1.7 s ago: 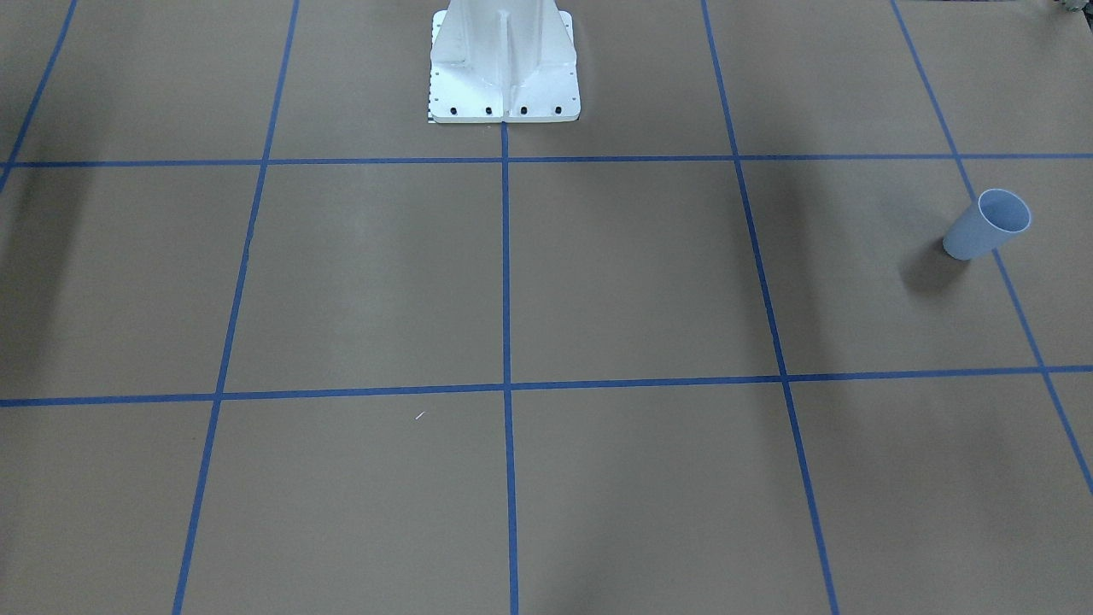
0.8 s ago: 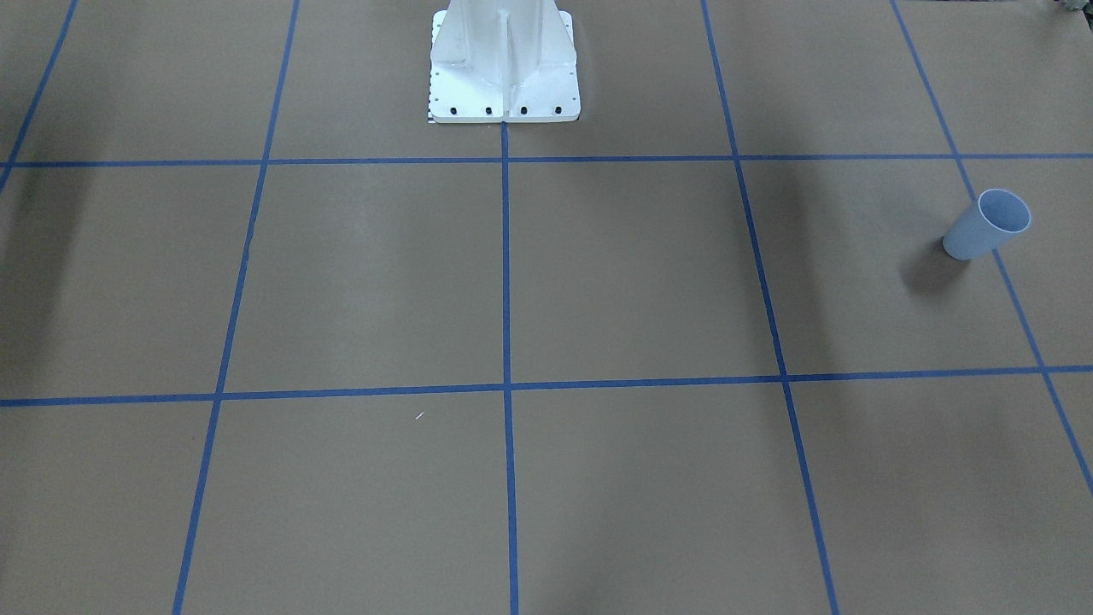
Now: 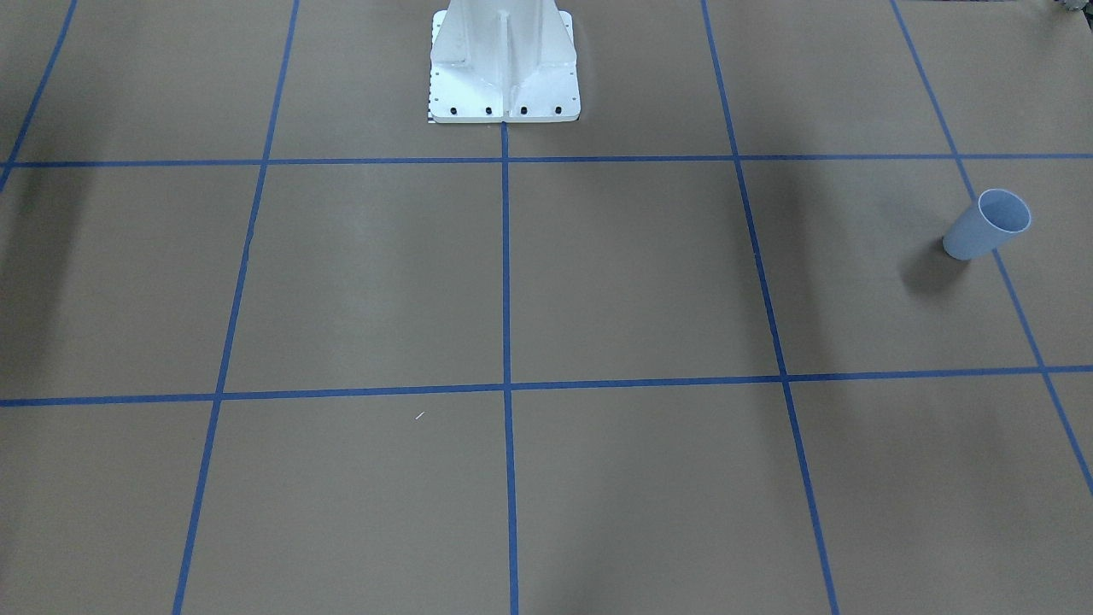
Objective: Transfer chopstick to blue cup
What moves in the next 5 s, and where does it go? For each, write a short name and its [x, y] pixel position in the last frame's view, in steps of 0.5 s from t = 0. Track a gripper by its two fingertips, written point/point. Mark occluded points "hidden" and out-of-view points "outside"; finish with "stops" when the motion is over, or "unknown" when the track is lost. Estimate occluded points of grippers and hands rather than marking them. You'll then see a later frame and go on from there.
blue cup: [985, 226] [985, 226] [985, 226] [985, 226] [985, 226] [985, 226] [975, 223] [960, 219] [850, 262] [733, 280] [616, 294]
robot's left gripper: outside outside/[1060, 235] [1091, 208]/[1034, 201] [1073, 212]/[1018, 207] [1055, 215]/[1001, 210] [1046, 224]/[994, 220] [1014, 227]/[998, 226] [981, 221]/[978, 221] [903, 260]/[900, 261] [651, 294]/[647, 295] [546, 313]/[543, 313]

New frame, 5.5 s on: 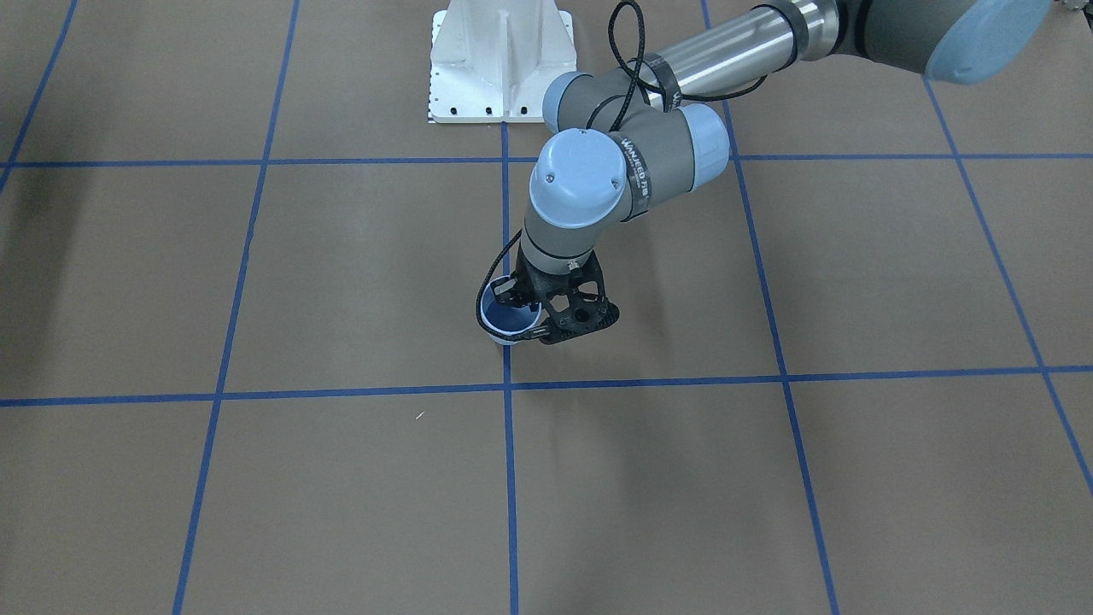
robot's left gripper: [532, 305]/[529, 306] [531, 301]/[518, 305] [552, 293]/[498, 304] [620, 301]/[554, 315] [634, 303]/[568, 316] [637, 303]/[570, 316] [642, 297]/[575, 308] stops

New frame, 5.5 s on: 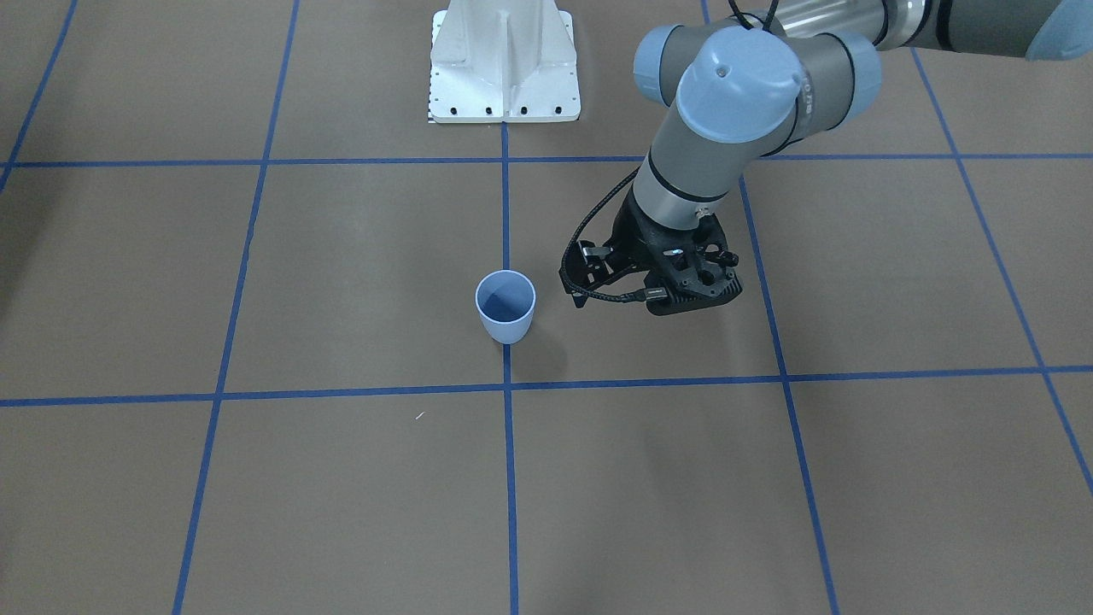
pink chopstick: hidden hidden hidden hidden hidden hidden hidden [142, 267] [272, 237] [402, 207] [482, 199]
robot's left gripper: [643, 292]/[576, 303] [639, 291]/[571, 301] [636, 288]/[568, 298] [636, 287]/[567, 296] [642, 288]/[575, 298] [691, 302]/[622, 308] [881, 339]/[810, 337] [1044, 344]/[972, 340] outside outside outside
robot's right gripper: outside outside outside outside outside outside outside [166, 156]/[158, 155] [334, 110]/[325, 111] [451, 103]/[442, 104] [494, 130]/[485, 130]

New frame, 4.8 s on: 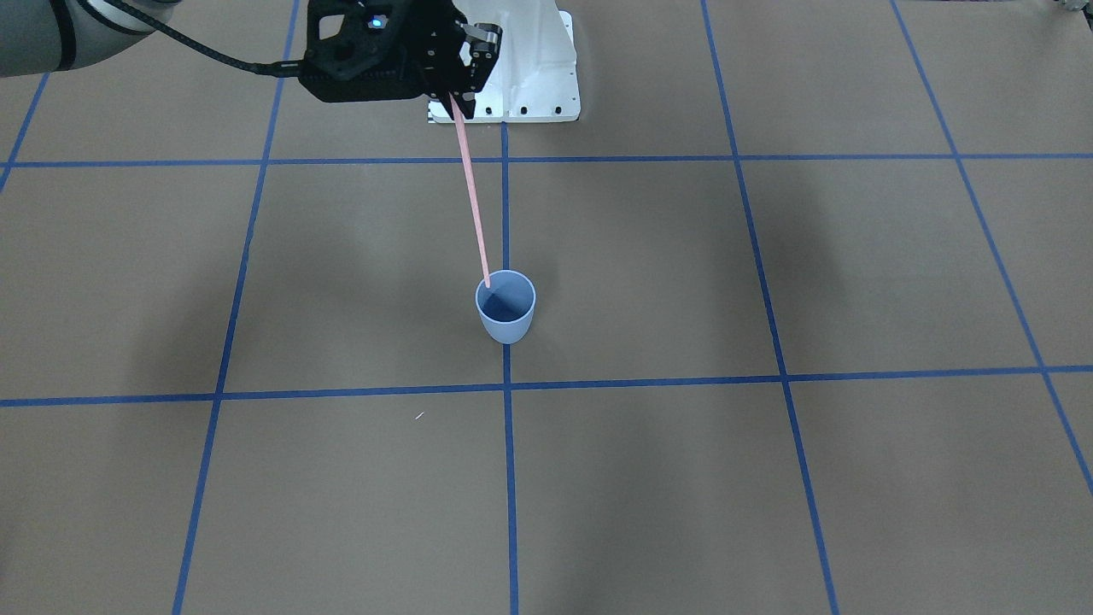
pink chopstick: [471, 191] [493, 207] [500, 224] [497, 241] [505, 254] stops
robot's right gripper: [481, 120]/[472, 121] [502, 138]/[493, 139] [497, 158]/[489, 158] [495, 182]/[487, 182] [504, 199]/[497, 199] [522, 205]/[479, 207] [518, 219]/[448, 236] [377, 268]/[307, 298] [106, 315]/[22, 347] outside outside

